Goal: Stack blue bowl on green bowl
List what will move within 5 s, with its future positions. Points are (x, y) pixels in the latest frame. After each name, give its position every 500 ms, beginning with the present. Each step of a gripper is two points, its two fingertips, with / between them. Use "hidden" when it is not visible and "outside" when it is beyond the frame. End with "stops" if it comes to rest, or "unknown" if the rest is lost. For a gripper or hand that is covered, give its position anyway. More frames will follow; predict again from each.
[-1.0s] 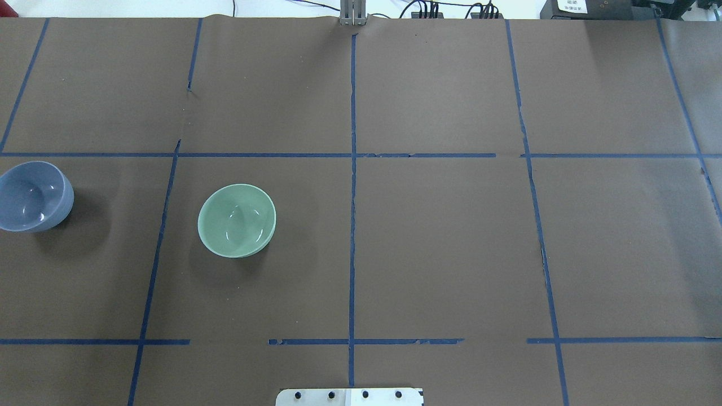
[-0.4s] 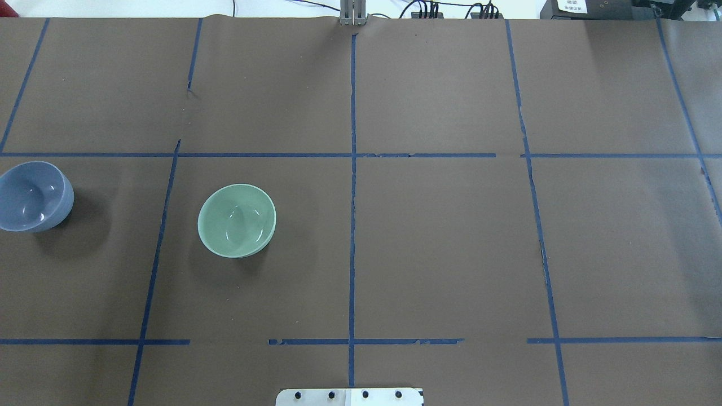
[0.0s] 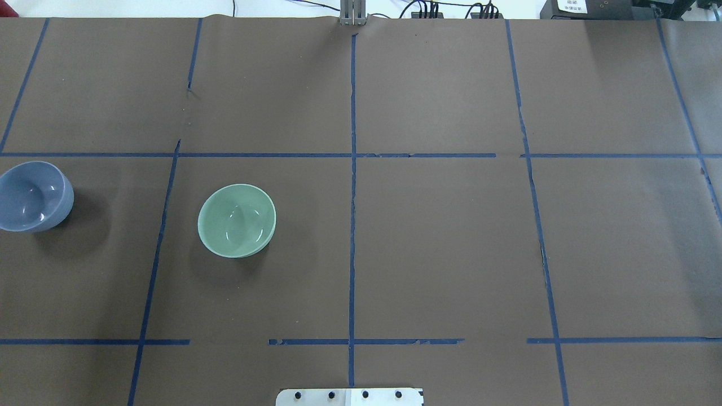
blue bowl: (34, 197) (34, 197) (34, 197) (34, 197) (34, 197) (34, 197) (36, 196) (47, 192) (77, 174) (161, 177) (216, 191)
black robot gripper: outside outside outside (19, 202)/(0, 217) (18, 209)/(0, 223) (17, 210)/(0, 223) (10, 212)/(1, 216) (17, 198)/(8, 203) (44, 183)/(35, 186) (129, 189)/(120, 192) (186, 205)/(177, 209)

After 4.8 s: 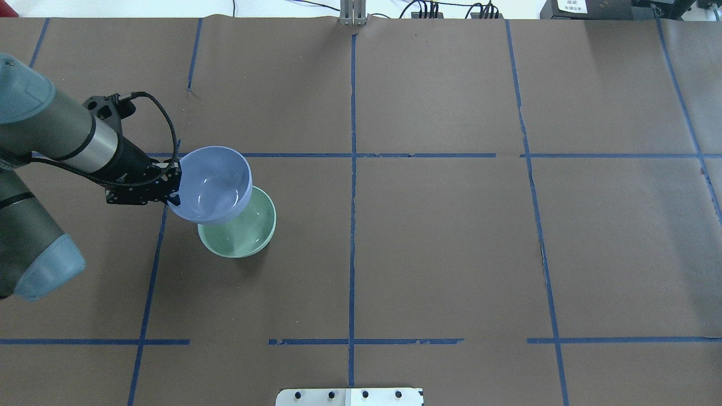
blue bowl: (210, 185) (226, 201) (231, 212) (233, 219) stops
black robot gripper: (179, 200)/(170, 203) (197, 215)/(188, 218) (201, 225)/(192, 228) (205, 231)/(194, 237) (202, 217)/(164, 230) (141, 192)/(91, 201) outside outside outside outside outside

